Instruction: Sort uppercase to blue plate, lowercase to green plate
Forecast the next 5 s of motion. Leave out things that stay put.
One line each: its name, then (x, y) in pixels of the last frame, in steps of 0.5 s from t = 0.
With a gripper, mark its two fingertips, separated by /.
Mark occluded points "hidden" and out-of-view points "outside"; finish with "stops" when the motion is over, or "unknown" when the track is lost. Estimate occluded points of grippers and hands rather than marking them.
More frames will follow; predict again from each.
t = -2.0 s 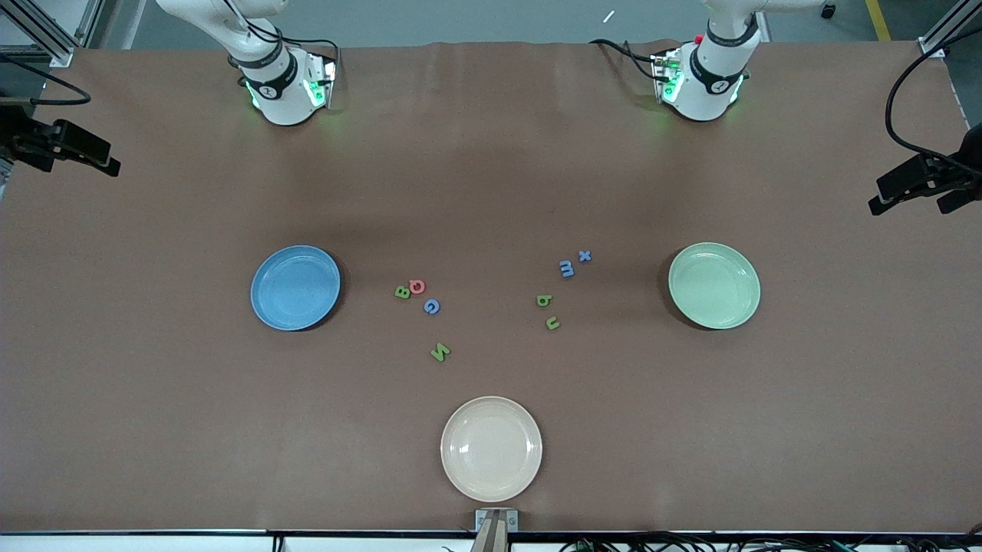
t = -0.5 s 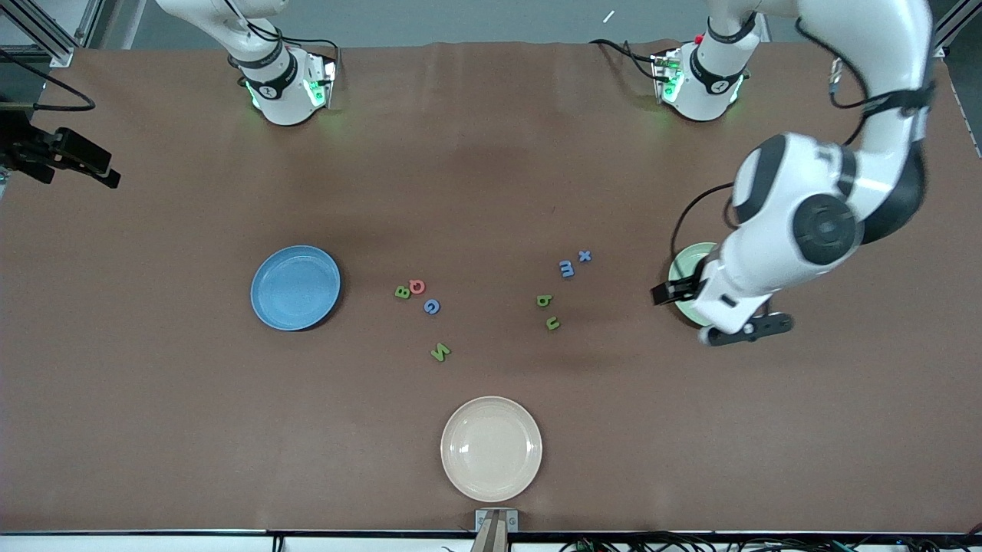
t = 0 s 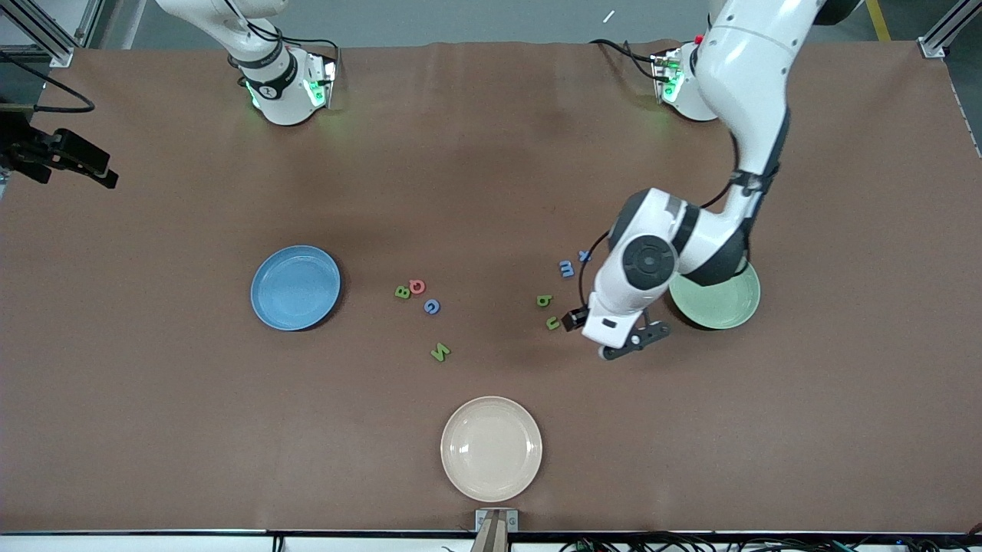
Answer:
robot's left gripper: (574, 325)/(613, 308) (542, 327)/(578, 309) (539, 334)/(574, 318) (539, 336)/(569, 321) (538, 334)/(566, 321) (543, 330)/(564, 320) (546, 328)/(558, 322) (561, 323)/(571, 318) (628, 297)/(640, 293) (679, 270)/(691, 269) (691, 267)/(702, 268)
robot's right gripper: (53, 179)/(115, 183) (52, 182)/(114, 183) (45, 181)/(109, 183) (72, 212)/(130, 214) (106, 254)/(161, 257) (236, 289)/(281, 304) (347, 308)/(384, 329) (399, 315)/(430, 337) (424, 327)/(448, 347) (432, 339)/(453, 355) (435, 343)/(452, 356)

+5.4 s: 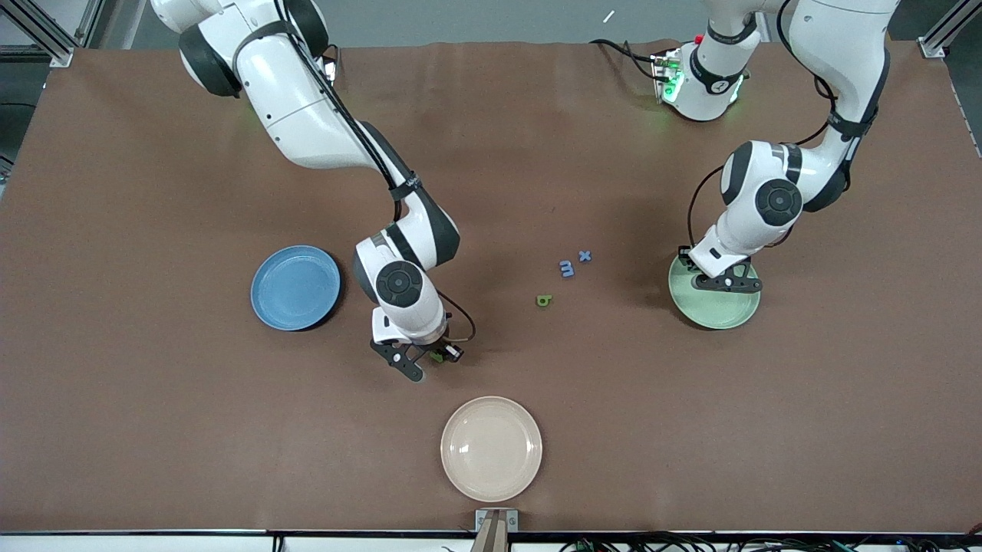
green letter N: (437, 356) hidden hidden hidden (310, 294) hidden (310, 294) stops
robot's left gripper: (691, 268)/(703, 269) (701, 267)/(713, 268) (685, 272)/(715, 276) (635, 277)/(675, 277) (585, 265)/(623, 261) (571, 261)/(607, 258) (574, 258)/(598, 256) (578, 259)/(592, 258) (580, 259)/(590, 258) (619, 272)/(630, 270) (682, 276)/(694, 276)
robot's right gripper: (437, 347)/(448, 355) (395, 339)/(408, 346) (317, 332)/(332, 339) (299, 297)/(312, 302) (300, 287)/(319, 296) (315, 279)/(352, 295) (375, 293)/(412, 304) (384, 294)/(419, 303) (391, 290)/(420, 298) (398, 293)/(412, 296) (360, 289)/(374, 293)

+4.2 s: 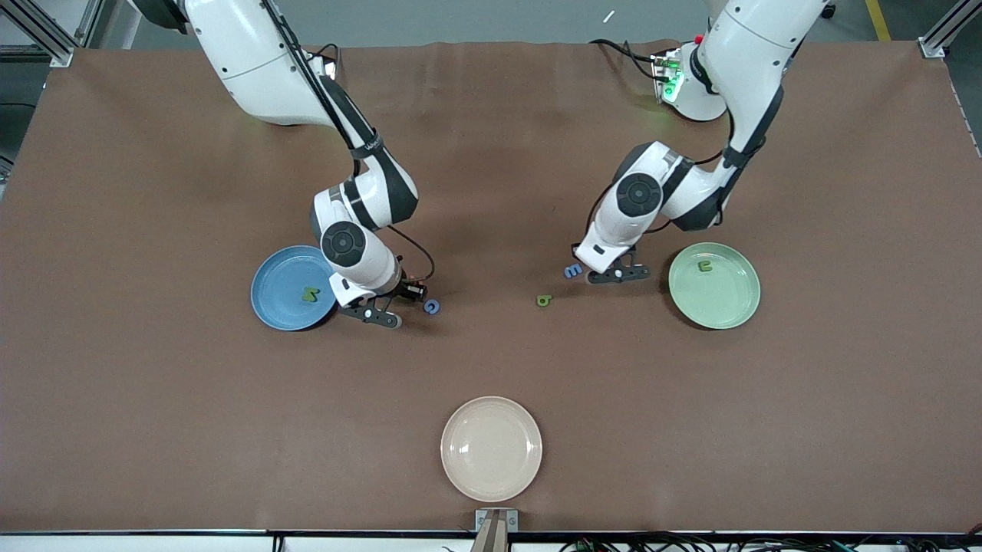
robot's left gripper: (590, 262)/(601, 260) (647, 275)/(659, 274) (701, 275)/(713, 275) (726, 272)/(738, 273) (726, 271)/(737, 273) (718, 271)/(738, 274) (692, 279)/(733, 285) (642, 283)/(682, 277) (573, 283)/(607, 268) (557, 283)/(590, 267) (559, 283)/(584, 271)
robot's right gripper: (397, 292)/(415, 297) (393, 292)/(406, 296) (324, 287)/(339, 290) (294, 280)/(309, 283) (294, 272)/(313, 276) (297, 267)/(335, 277) (366, 268)/(404, 278) (387, 282)/(423, 290) (400, 280)/(434, 287) (411, 285)/(427, 288) (353, 280)/(368, 283)

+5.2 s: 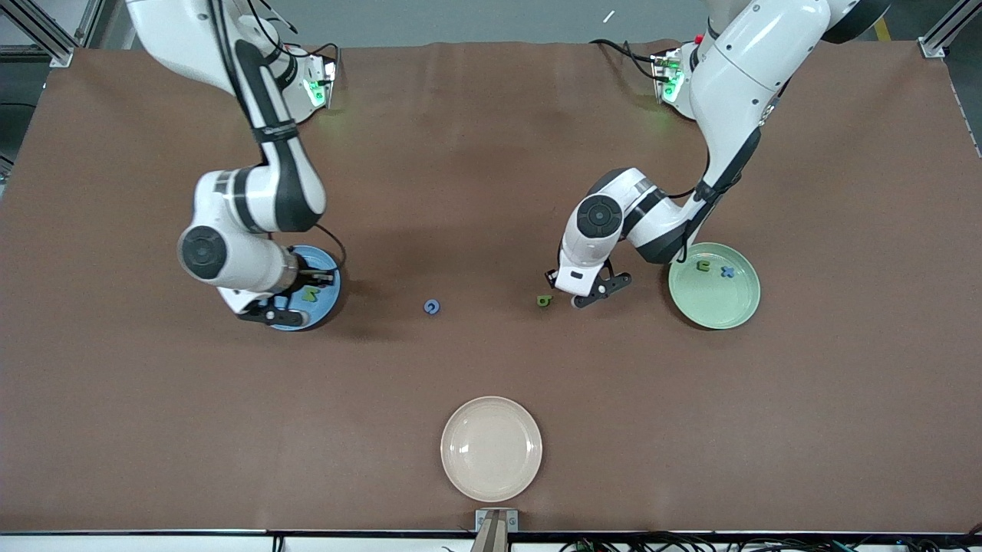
robot's left gripper: (561, 283)/(581, 273) (565, 282)/(579, 274) (594, 295)/(609, 289) (654, 293)/(671, 289) (699, 294)/(716, 293) (701, 300)/(717, 299) (697, 301)/(717, 300) (681, 300)/(721, 301) (629, 297)/(669, 293) (565, 306)/(602, 293) (533, 312)/(569, 298)
robot's right gripper: (318, 279)/(333, 281) (266, 284)/(282, 284) (257, 294)/(272, 294) (264, 287)/(279, 287) (277, 278)/(296, 278) (273, 279)/(312, 281) (357, 282)/(395, 295) (400, 286)/(432, 306) (415, 292)/(444, 314) (429, 305)/(448, 318) (427, 305)/(438, 313)

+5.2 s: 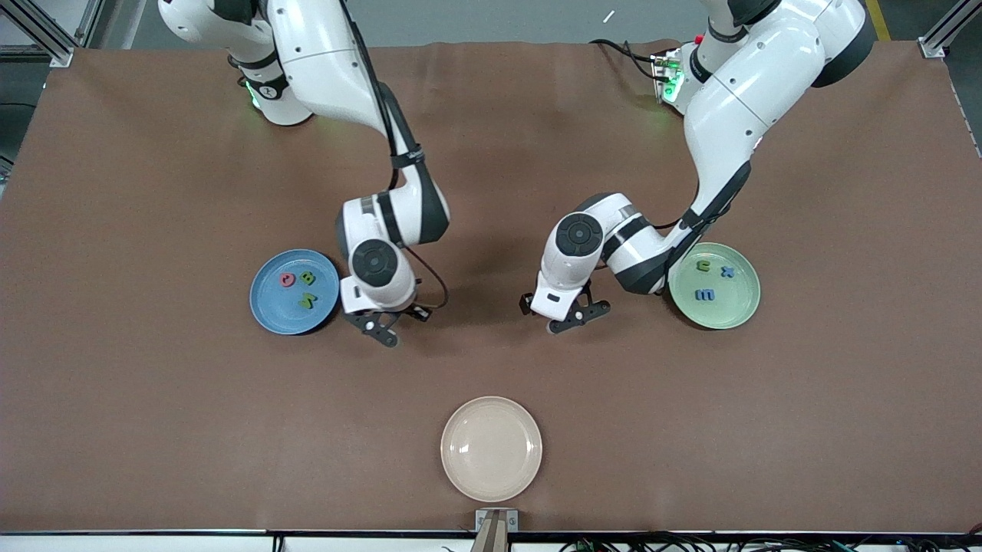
robot's left gripper: (534, 311)/(567, 298) (533, 307)/(562, 296) (536, 306)/(559, 297) (539, 306)/(553, 300) (550, 307)/(565, 300) (601, 308)/(617, 302) (683, 297)/(699, 293) (719, 298)/(736, 297) (722, 301)/(739, 301) (722, 302)/(738, 301) (713, 301)/(751, 300)
robot's right gripper: (401, 303)/(413, 311) (307, 303)/(322, 308) (271, 308)/(286, 311) (279, 305)/(293, 308) (284, 302)/(298, 304) (274, 294)/(305, 300) (235, 290)/(276, 296) (170, 297)/(216, 302) (160, 302)/(208, 305) (164, 309)/(211, 312) (136, 312)/(188, 313)

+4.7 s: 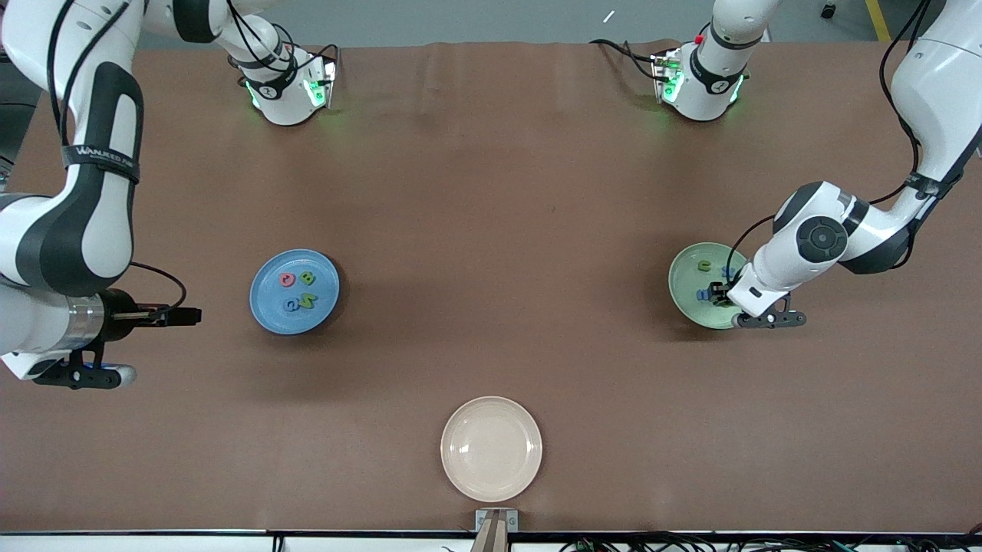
robot's left gripper: (718, 301)/(742, 300) (714, 304)/(754, 302) (711, 310)/(751, 307) (687, 308)/(726, 307) (691, 308)/(730, 308) (729, 295)/(773, 296) (772, 263)/(820, 263) (826, 215)/(880, 214) (874, 187)/(938, 186) (884, 203)/(952, 202) (890, 209)/(958, 208)
robot's right gripper: (149, 313)/(198, 315) (122, 305)/(173, 305) (105, 270)/(158, 272) (110, 254)/(164, 257) (95, 225)/(151, 227) (88, 224)/(146, 227) (70, 225)/(128, 228) (80, 239)/(136, 243) (85, 235)/(141, 239) (72, 214)/(129, 218) (65, 200)/(123, 204)

